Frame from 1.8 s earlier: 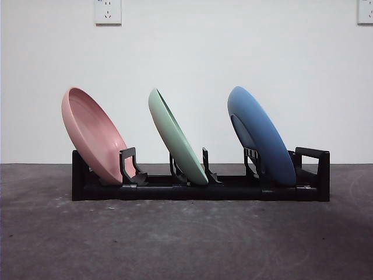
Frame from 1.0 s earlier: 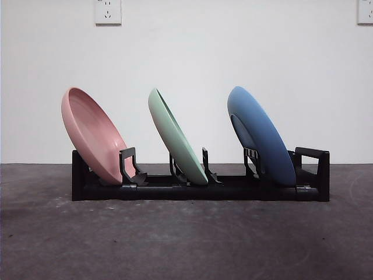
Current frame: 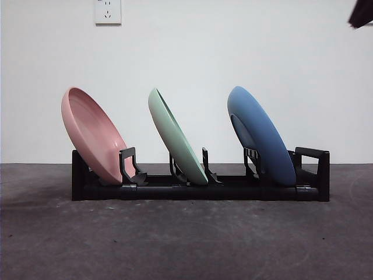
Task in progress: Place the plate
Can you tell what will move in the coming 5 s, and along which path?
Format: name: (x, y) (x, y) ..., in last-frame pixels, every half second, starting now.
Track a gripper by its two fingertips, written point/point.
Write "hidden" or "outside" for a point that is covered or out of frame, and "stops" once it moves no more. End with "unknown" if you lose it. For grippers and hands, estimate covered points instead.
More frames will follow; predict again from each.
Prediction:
blue plate: (261, 136) (261, 136) (261, 136) (261, 136) (251, 101) (254, 60) (270, 31) (306, 30) (287, 108) (245, 193) (184, 204)
right gripper: (349, 23)/(354, 28) (305, 45)/(340, 68) (239, 65)/(267, 78) (228, 101)/(241, 100) (224, 63)/(234, 61) outside outside outside (268, 107)/(281, 98) (223, 209)/(235, 201) (158, 225)/(167, 215)

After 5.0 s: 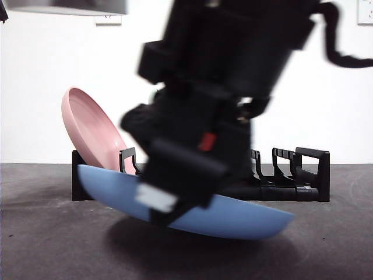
blue plate: (184, 203) (176, 218) (186, 222) (186, 226) stops
pink plate: (98, 136) (98, 136) (98, 136) (98, 136) (98, 136) (98, 136) (98, 136) (98, 136) (98, 136) (96, 132) (85, 81)
left gripper: (4, 23)/(8, 19) (4, 23)/(8, 19) (4, 23)/(8, 19) (4, 23)/(8, 19) (10, 20)/(13, 15) (12, 32)/(45, 9) (35, 62)/(73, 50) (55, 91)/(92, 91) (63, 96)/(91, 97) (67, 92)/(74, 94) (48, 45)/(54, 48)
right gripper: (157, 225)/(167, 214) (161, 239)/(167, 225) (173, 250)/(177, 226) (152, 232)/(165, 218) (199, 93)/(219, 88) (285, 63)/(307, 58) (306, 69)/(328, 64) (316, 76)/(337, 71) (319, 79)/(340, 73) (322, 81)/(343, 75) (322, 81)/(343, 75)

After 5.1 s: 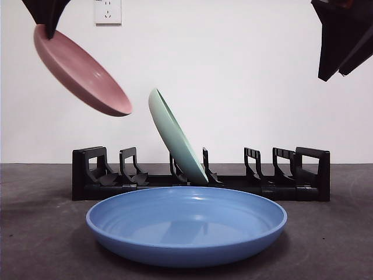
blue plate: (186, 227) (186, 227) (186, 227) (186, 227) (186, 227) (186, 227) (162, 232) stops
pink plate: (82, 71) (67, 44) (55, 28) (100, 114) (152, 181) (187, 213) (164, 214) (160, 218) stops
left gripper: (44, 35)/(50, 38) (28, 11)/(34, 15) outside outside (56, 168)/(66, 162) (92, 211)/(102, 202) (67, 204)/(133, 179) (48, 116)/(102, 83) outside outside outside
right gripper: (322, 81)/(343, 75) (324, 82)/(344, 76) (325, 83)/(346, 78) (324, 82)/(345, 76) (322, 81)/(344, 76) (322, 80)/(343, 75) (322, 80)/(343, 75) (321, 80)/(343, 76) (297, 69)/(319, 70) (208, 28)/(231, 42) (157, 53)/(179, 67)

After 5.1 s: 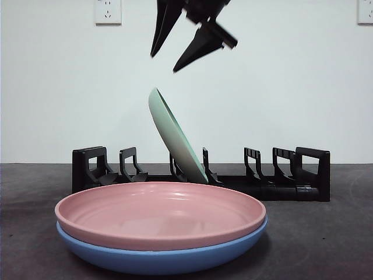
green plate: (177, 137) (177, 137) (177, 136) (168, 105) (169, 63) (164, 34) (162, 49) (144, 94) (183, 153) (174, 169) (168, 177)
right gripper: (152, 57)/(174, 72) (144, 76)/(166, 88) (142, 92)/(159, 94) (139, 61)/(147, 60) (139, 26)/(149, 26) outside (119, 5)/(127, 3) (93, 81)/(111, 70) (138, 151)/(152, 137) (125, 168)/(141, 153) (124, 180)/(139, 167)

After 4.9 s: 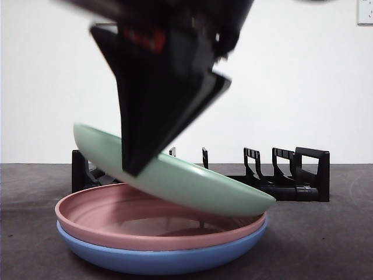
green plate: (173, 172) (153, 198) (163, 208) stops
right gripper: (131, 175)/(145, 162) (100, 200)/(118, 185) (75, 207)/(116, 188) (131, 50)/(160, 51) (288, 66)/(305, 62) (311, 62)/(320, 61) (323, 57)/(327, 58) (319, 52)/(323, 52) (334, 43)/(338, 43) (356, 34)/(360, 35) outside

